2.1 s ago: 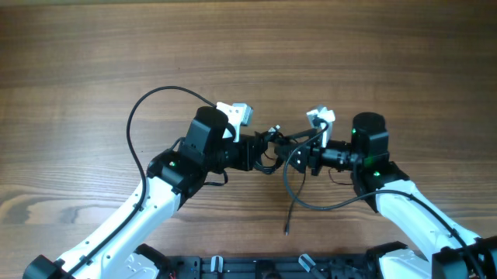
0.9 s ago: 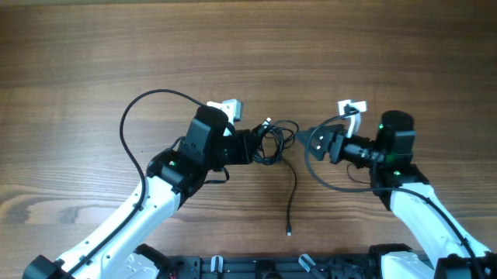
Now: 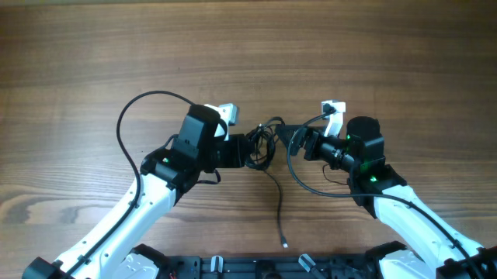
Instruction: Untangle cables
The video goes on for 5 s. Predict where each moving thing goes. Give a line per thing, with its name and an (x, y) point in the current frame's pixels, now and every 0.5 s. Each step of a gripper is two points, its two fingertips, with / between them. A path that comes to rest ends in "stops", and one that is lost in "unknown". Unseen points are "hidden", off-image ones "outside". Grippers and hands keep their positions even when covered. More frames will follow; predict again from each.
tangled black cables: (266, 150) (279, 153) (273, 142) (265, 130) (257, 119) (269, 133) (271, 137) (264, 131) (261, 132) (269, 140) (263, 147)
robot's left gripper: (253, 148)/(253, 148) (268, 155)/(268, 155) (239, 141)/(239, 141) (252, 138)/(253, 138) (242, 126)/(242, 126) (262, 148)/(262, 148) (261, 154)/(261, 154) (246, 136)/(246, 135) (257, 149)/(258, 149) (261, 151)/(261, 151) (226, 149)/(259, 143)
robot's right gripper: (277, 128)/(298, 130) (292, 105)/(316, 112) (336, 96)/(354, 114) (277, 139)/(296, 134) (271, 148)/(286, 159) (274, 152)/(281, 159) (275, 159)/(295, 177) (278, 157)/(298, 176) (278, 157)/(299, 176) (286, 145)/(304, 169) (290, 145)/(311, 167)

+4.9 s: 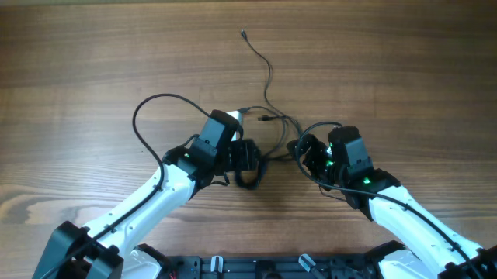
tangled black cables: (264, 147) (259, 145) (258, 143) (258, 146) (274, 152) (274, 145) (252, 137) (242, 133) (223, 141) (216, 150) (222, 150)
robot's left gripper: (241, 154)/(260, 152) (212, 153)/(235, 156) (232, 157)/(233, 158) (241, 153)/(242, 153) (275, 158)/(276, 159) (275, 148)/(276, 148) (234, 143)/(236, 143) (225, 145)/(226, 145) (214, 148)/(216, 148) (208, 149)/(209, 149) (214, 151)/(215, 151)
robot's right gripper: (289, 145)/(310, 167) (290, 145)/(312, 166) (290, 146)/(312, 167) (275, 145)/(286, 160) (275, 138)/(275, 138) (275, 130)/(282, 147) (266, 158)/(278, 143) (246, 168)/(257, 157) (271, 155)/(272, 155) (261, 160)/(274, 156) (253, 160)/(265, 163)

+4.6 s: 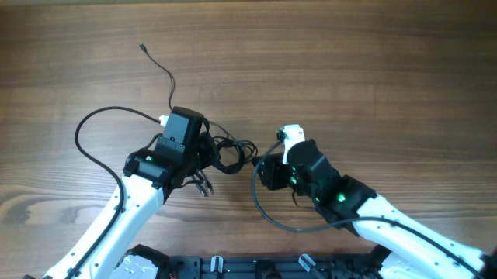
tangled black cables: (219, 150) (223, 150) (227, 149) (231, 150) (235, 154) (233, 149) (231, 146) (230, 144) (223, 138) (218, 134) (219, 135)
robot's left gripper: (210, 150)/(211, 149) (215, 151)/(215, 151) (223, 151)/(223, 151) (250, 154)/(250, 154) (242, 147)/(243, 147) (227, 158)/(257, 155) (228, 168)/(244, 144) (240, 158)/(241, 158) (218, 141)/(219, 141) stops
robot's right gripper: (254, 160)/(268, 158) (254, 161)/(265, 164) (253, 152)/(265, 157) (287, 133)/(297, 138) (262, 153)/(274, 147) (260, 143)/(261, 143) (262, 140)/(262, 141) (257, 142)/(257, 142) (277, 148)/(279, 149) (250, 144)/(255, 143) (243, 148)/(246, 147)

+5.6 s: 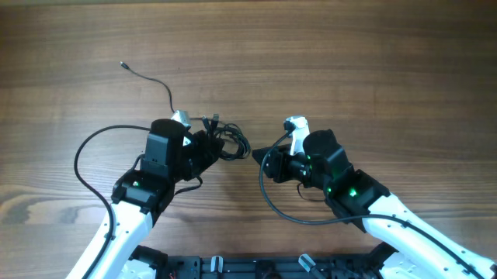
tangled black cables: (219, 136) (221, 135) (228, 137) (236, 142) (237, 144) (237, 149) (230, 145) (233, 142) (242, 147) (250, 160) (231, 163)
robot's left gripper: (221, 143)/(221, 142) (222, 143)/(222, 143) (233, 140)/(234, 140) (231, 154)/(231, 154) (235, 145)/(236, 145) (233, 154)/(233, 154) (205, 153)/(206, 153) (240, 149)/(240, 149) (242, 146)/(242, 146) (248, 163)/(248, 163) (222, 167)/(223, 167)
robot's right gripper: (254, 153)/(263, 152) (247, 149)/(255, 148) (246, 140)/(253, 142) (317, 126)/(324, 135) (264, 152)/(267, 148) (255, 161)/(255, 161) (266, 150)/(267, 149) (262, 148)/(268, 146) (260, 149)/(268, 148) (290, 138)/(301, 144) (292, 138)/(306, 142)

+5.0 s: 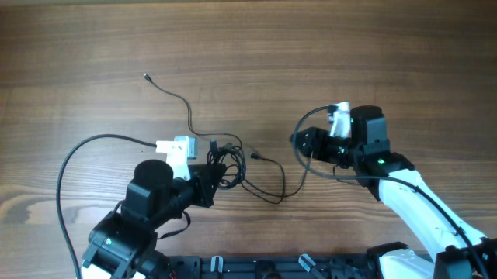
tangled black cables: (231, 163) (237, 160) (242, 158) (228, 150) (222, 144) (229, 146) (233, 147) (235, 151) (232, 150) (236, 154) (245, 155)
robot's left gripper: (222, 167)/(223, 167) (240, 155)/(240, 155) (237, 154)/(237, 154) (206, 140)/(206, 140) (211, 142)/(211, 142) (227, 141)/(227, 141) (230, 140)/(230, 140) (227, 149)/(227, 149) (223, 147)/(223, 147) (226, 151)/(226, 151) (228, 153)/(228, 153)
robot's right gripper: (292, 138)/(306, 142) (247, 160)/(255, 156) (259, 158)/(259, 158) (269, 155)/(272, 155) (242, 145)/(247, 142) (240, 152)/(243, 151) (248, 155)/(248, 155) (267, 139)/(273, 142) (250, 157)/(270, 147) (256, 137)/(283, 141) (321, 121)/(348, 140)

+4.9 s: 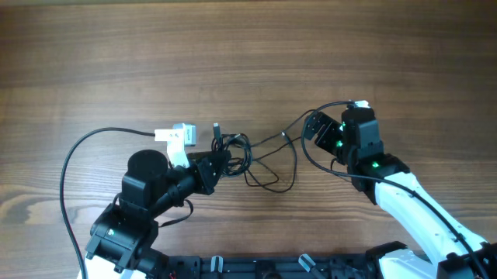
tangled black cables: (245, 155) (242, 153) (244, 144) (250, 144) (256, 150) (259, 161) (267, 154) (275, 148) (278, 147) (278, 151) (276, 155)
robot's left gripper: (228, 153)/(228, 153) (227, 151)/(227, 151) (217, 143)/(217, 143) (230, 145)/(230, 145) (213, 143)/(224, 130) (231, 142)/(247, 155) (241, 144)/(241, 144) (234, 143)/(234, 143) (200, 113)/(200, 113) (225, 130)/(248, 131) (244, 127)/(260, 132)
robot's right gripper: (309, 119)/(336, 136) (324, 117)/(350, 129) (268, 157)/(280, 136) (245, 150)/(246, 148) (246, 151)/(246, 150) (247, 167)/(247, 166) (247, 174)/(247, 174) (291, 118)/(291, 118) (298, 126)/(298, 126) (291, 133)/(291, 132) (272, 156)/(272, 155)

